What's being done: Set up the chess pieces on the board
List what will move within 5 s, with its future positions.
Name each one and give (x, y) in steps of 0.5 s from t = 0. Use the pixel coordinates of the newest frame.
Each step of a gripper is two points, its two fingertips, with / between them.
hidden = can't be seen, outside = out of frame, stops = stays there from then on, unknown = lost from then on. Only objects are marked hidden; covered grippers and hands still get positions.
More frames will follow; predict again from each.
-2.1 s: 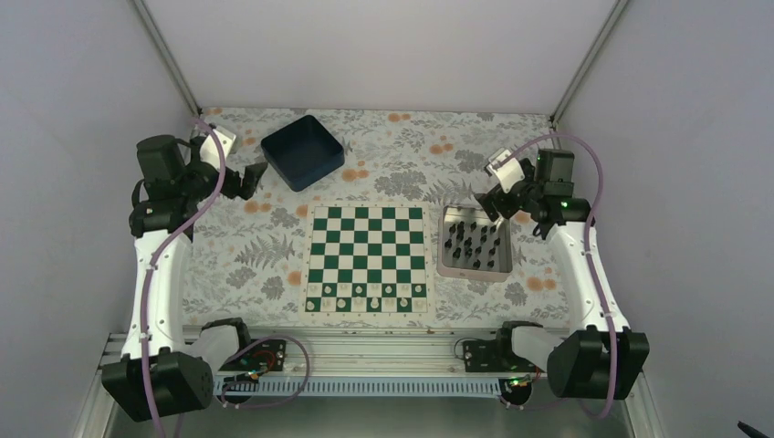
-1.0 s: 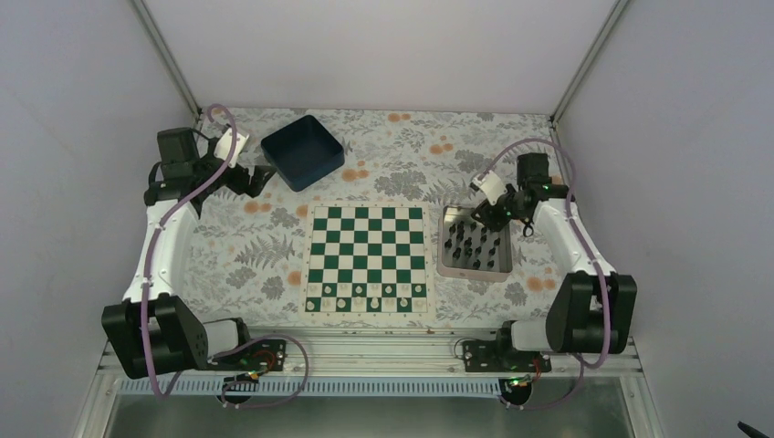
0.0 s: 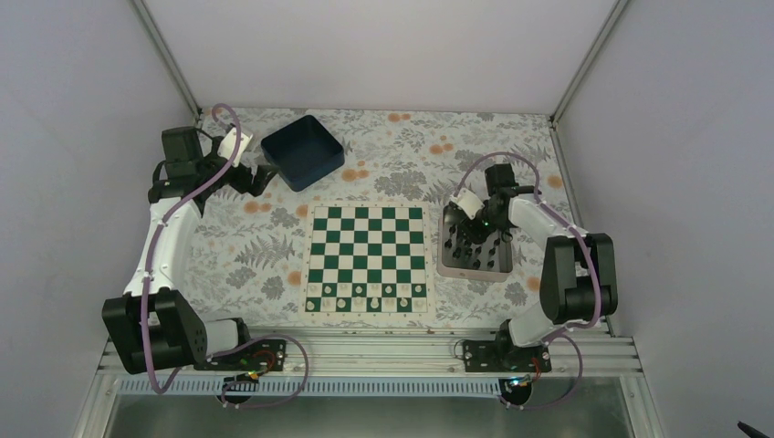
black chess piece: (460, 236) (460, 236) (448, 206) (403, 190) (374, 197) (358, 208) stops
robot's right gripper: (459, 235)/(467, 227) (461, 233)/(463, 231) (458, 208)/(460, 206) (401, 179)/(403, 176) (366, 198)/(367, 195) (359, 203)/(359, 200) (362, 209)/(363, 206) (367, 217)/(373, 203) (447, 197)/(458, 184) (457, 229)/(465, 220) (461, 224)/(468, 216)

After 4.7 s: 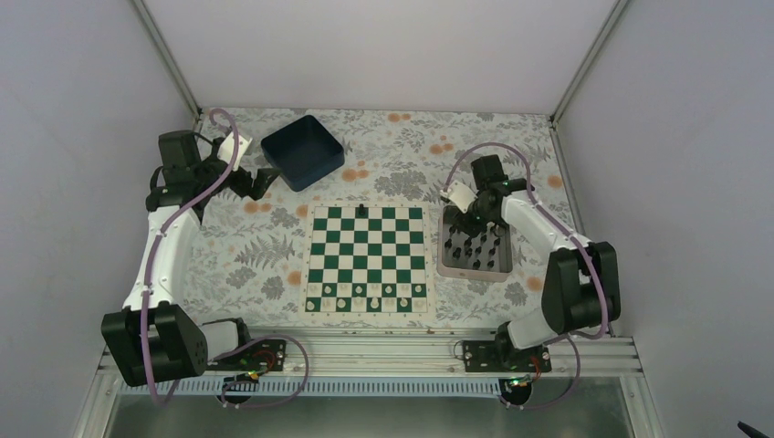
robot's right gripper: (458, 227)/(466, 218) (461, 224)/(468, 216) (460, 227)/(466, 221) (461, 228)/(463, 226) (460, 204)/(462, 202) (429, 197)/(431, 195) (418, 208)/(419, 206) (415, 214)/(417, 212) (414, 216)/(421, 206) (451, 200)/(462, 187) (451, 224)/(462, 212)

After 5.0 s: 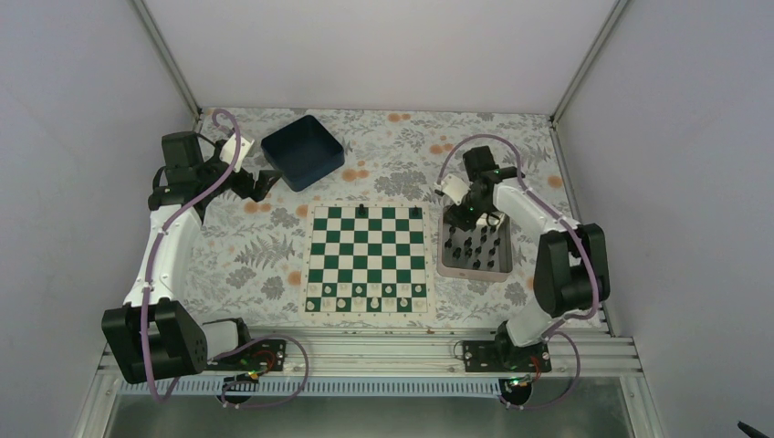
black chess piece: (452, 229) hidden hidden hidden hidden hidden hidden hidden (402, 211) stops
robot's right gripper: (452, 223)/(462, 211) (451, 232)/(461, 222) (452, 230)/(457, 225) (455, 209)/(458, 206) (413, 182)/(415, 178) (400, 203)/(402, 200) (402, 213)/(403, 210) (399, 215)/(404, 206) (445, 189)/(455, 178) (459, 237)/(469, 226) (450, 243)/(458, 232)

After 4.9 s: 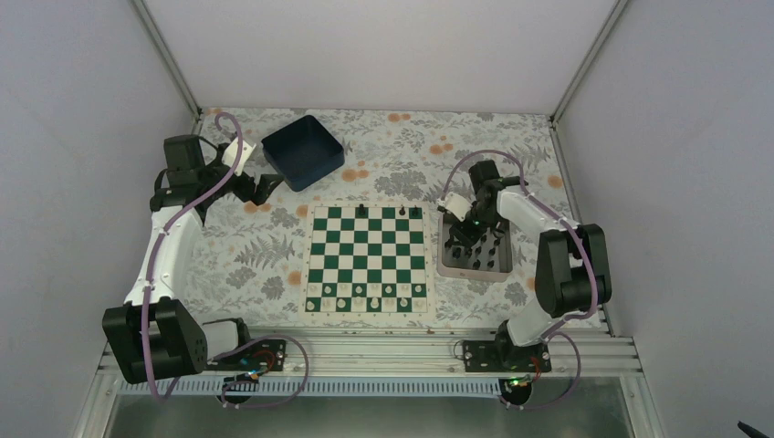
black chess piece: (447, 243) (447, 243) (447, 243) hidden hidden hidden hidden hidden hidden (388, 212) (388, 212)
robot's right gripper: (452, 242)/(460, 232) (446, 245)/(453, 237) (449, 232)/(450, 230) (402, 187)/(404, 185) (392, 207)/(393, 205) (386, 214)/(387, 212) (385, 213)/(386, 211) (384, 215)/(389, 206) (414, 197)/(421, 184) (452, 252)/(461, 238) (455, 256)/(463, 243)

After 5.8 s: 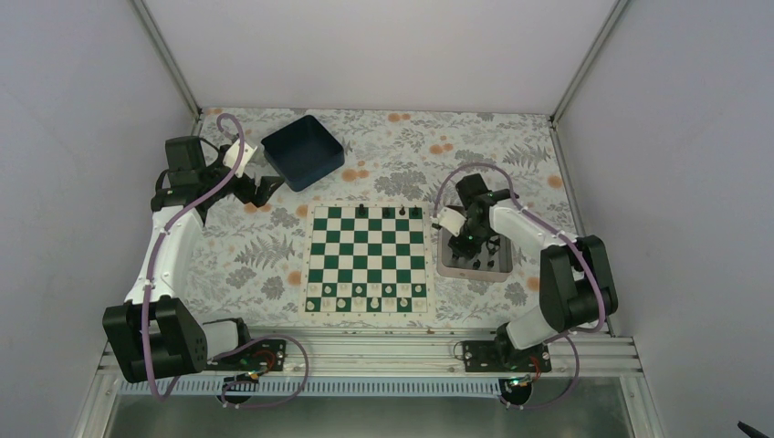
black chess piece: (457, 253) hidden (375, 200) (375, 205) stops
robot's right gripper: (456, 251)/(458, 249) (433, 193)/(435, 190) (376, 191)/(377, 188) (375, 203)/(376, 201) (374, 208)/(375, 206) (374, 209)/(376, 207) (372, 205)/(379, 188) (467, 188)/(484, 172) (481, 227)/(497, 213) (472, 234)/(484, 223) (465, 242)/(474, 233)

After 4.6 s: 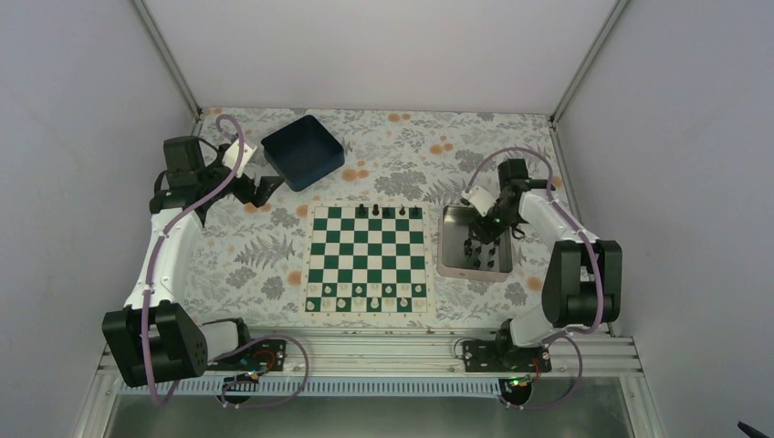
robot's left gripper: (256, 154)/(283, 179) (256, 154)/(283, 179) (256, 154)/(283, 179) (256, 154)/(283, 179) (251, 152)/(280, 176) (242, 150)/(274, 172) stops
robot's right gripper: (470, 236)/(482, 226) (465, 242)/(473, 234) (466, 244)/(471, 240) (464, 227)/(466, 225) (382, 170)/(383, 168) (344, 211)/(345, 209) (337, 213)/(337, 210) stops

